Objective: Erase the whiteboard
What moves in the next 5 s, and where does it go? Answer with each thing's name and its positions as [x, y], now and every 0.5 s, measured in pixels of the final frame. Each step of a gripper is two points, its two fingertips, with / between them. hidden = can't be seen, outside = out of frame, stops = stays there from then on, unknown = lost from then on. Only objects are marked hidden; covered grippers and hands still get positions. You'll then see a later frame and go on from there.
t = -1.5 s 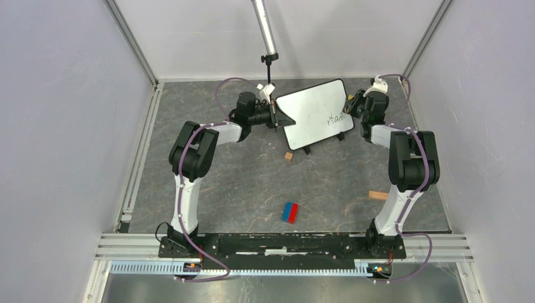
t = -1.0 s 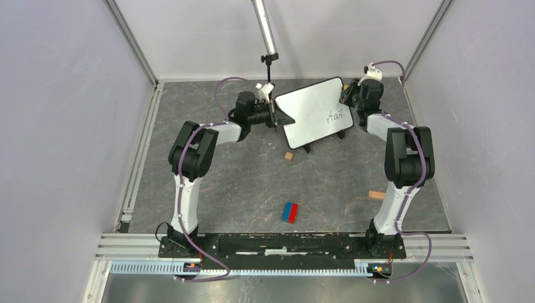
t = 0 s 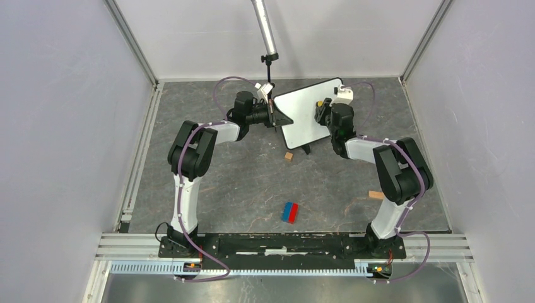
yellow bone-shaped eraser: [319, 110] [313, 112] [308, 114] [335, 119] [321, 110] [338, 116] [319, 106] [315, 104] [316, 104] [316, 105] [326, 109]
robot's right gripper: [318, 108]/[324, 109] [340, 110]/[345, 111] [306, 112]/[311, 113] [334, 119]/[338, 121] [308, 113]/[313, 113] [338, 116]/[342, 118] [316, 103]/[321, 104] [312, 104]/[329, 105] [313, 106]/[323, 106] [312, 105]/[322, 105] [326, 108]/[330, 109]

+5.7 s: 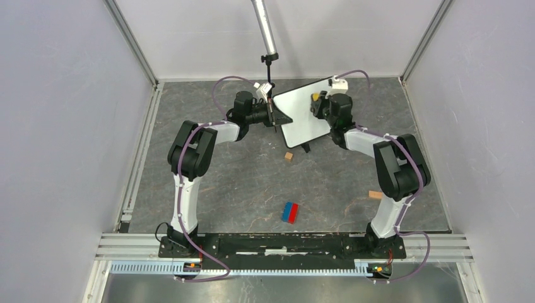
yellow bone-shaped eraser: [315, 103] [316, 110] [312, 113] [310, 114] [302, 119] [293, 136] [303, 131] [318, 127] [322, 142] [321, 180] [322, 182]
robot's left gripper: [291, 121]/[291, 121] [285, 130]/[289, 129] [280, 126]/[283, 124] [282, 126]/[283, 126] [283, 125]/[284, 125] [284, 126]/[284, 126] [285, 125]/[285, 125] [285, 126]/[286, 125] [277, 132]/[283, 130] [257, 134]/[266, 134] [218, 138]/[232, 142]
robot's right gripper: [315, 103]/[319, 103] [315, 111]/[319, 110] [307, 115]/[317, 114] [310, 116]/[316, 115] [296, 124]/[302, 123] [291, 139]/[296, 138] [302, 134]/[307, 133] [321, 122]/[326, 122] [321, 145]/[326, 144] [315, 188]/[327, 182] [320, 165]/[344, 156]

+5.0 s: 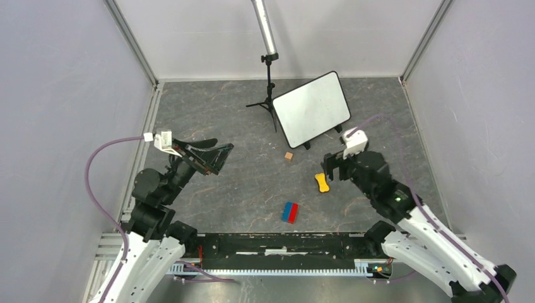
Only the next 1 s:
robot's left gripper: [217, 138]/[231, 142] [195, 134]/[215, 141] [190, 133]/[210, 140]
robot's right gripper: [321, 162]/[345, 152] [357, 134]/[387, 125] [359, 136]/[390, 129]

